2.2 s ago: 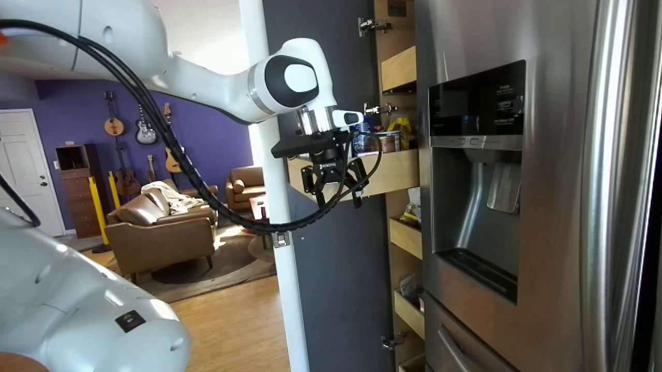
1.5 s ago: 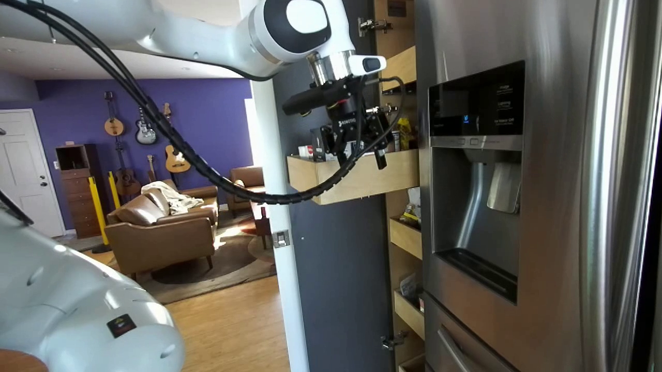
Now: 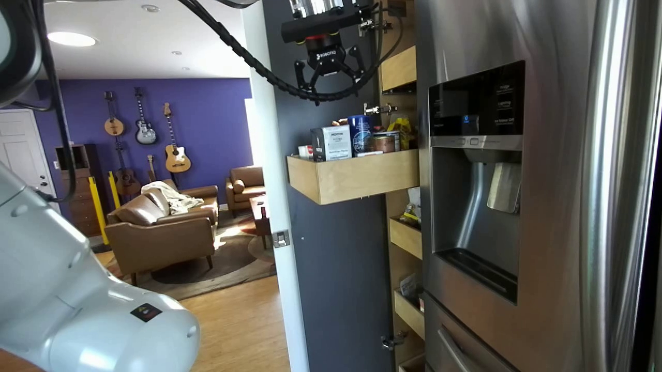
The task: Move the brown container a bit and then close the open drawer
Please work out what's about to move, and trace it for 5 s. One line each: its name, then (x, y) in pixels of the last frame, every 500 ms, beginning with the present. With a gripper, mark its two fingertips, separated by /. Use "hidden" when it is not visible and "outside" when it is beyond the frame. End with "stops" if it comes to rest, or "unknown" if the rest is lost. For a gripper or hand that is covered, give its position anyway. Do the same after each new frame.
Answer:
gripper: (357, 97)/(321, 106) (378, 97)/(344, 107) (389, 116)/(357, 122) (393, 131)/(362, 136) (395, 137)/(365, 141) (396, 141)/(369, 145) (397, 141)/(371, 145) (404, 138)/(378, 143) (409, 139)/(383, 144) (402, 140)/(375, 144) (391, 142)/(364, 145)

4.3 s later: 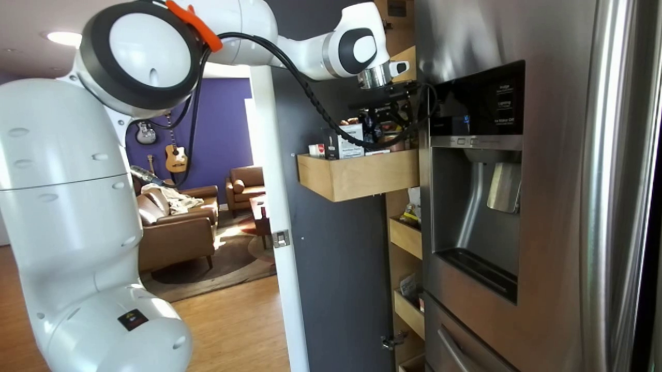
brown container: (392, 143) (382, 144) (370, 145) (359, 146) (349, 148) (338, 149) (327, 151) (320, 152) stops
light wooden drawer: (361, 174) (356, 175) (349, 177) (344, 178) (340, 178) (336, 179) (330, 181) stops
gripper: (405, 140)/(379, 144) (395, 141)/(368, 144) (382, 142)/(355, 145) (372, 141)/(346, 144) (363, 142)/(339, 146) (351, 144)/(328, 147) (336, 145)/(314, 146) (330, 146)/(311, 148) (328, 142)/(307, 145) (337, 124)/(308, 126) (317, 103)/(281, 104)

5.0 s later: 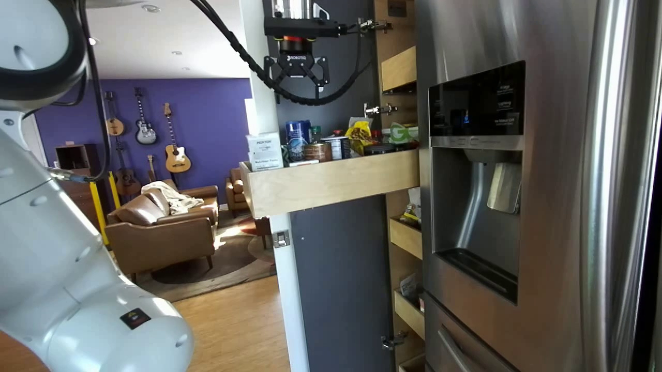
gripper: (317, 103)/(281, 104) (313, 103)/(277, 103) (326, 108)/(291, 110) (344, 115)/(310, 119) (354, 114)/(323, 119) (320, 107)/(290, 112) (264, 102)/(231, 108) (265, 102)/(232, 109) (228, 122)/(201, 127) (231, 151)/(225, 153) (242, 166)/(242, 166)

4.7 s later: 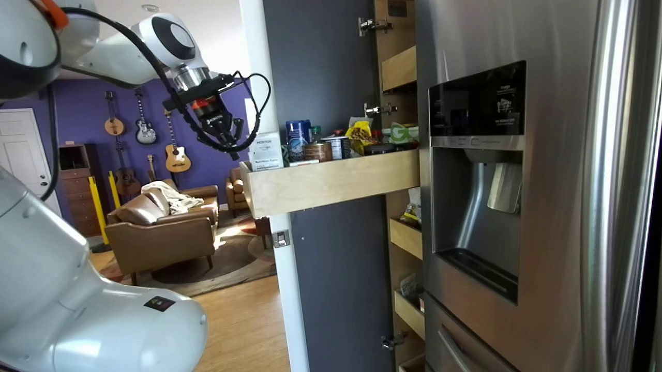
brown container: (317, 154) (319, 154) (323, 154) (341, 150) (364, 147) (385, 145) (404, 142) (413, 141) hidden hidden hidden
light wooden drawer: (326, 181) (327, 181) (329, 181) (340, 179) (353, 176) (365, 174) (377, 171) (385, 169) (392, 167) (395, 167) (400, 166)
gripper: (239, 159)/(238, 159) (242, 167)/(242, 167) (249, 166)/(248, 166) (268, 164)/(268, 164) (298, 182)/(298, 182) (329, 182)/(328, 182) (336, 180)/(336, 180) (337, 174)/(337, 174) (352, 171)/(352, 171) (371, 168)/(371, 168) (382, 168)/(382, 168)

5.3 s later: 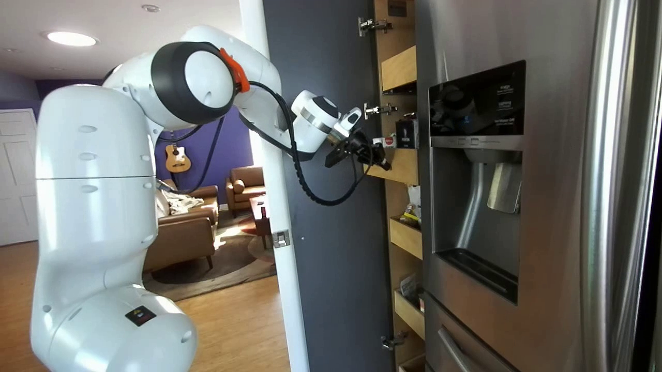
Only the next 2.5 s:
gripper: (389, 167)/(388, 167) (403, 164)/(403, 164) (412, 163)/(412, 163) (406, 163)/(406, 164) (367, 167)/(356, 170) (333, 179)/(311, 182)

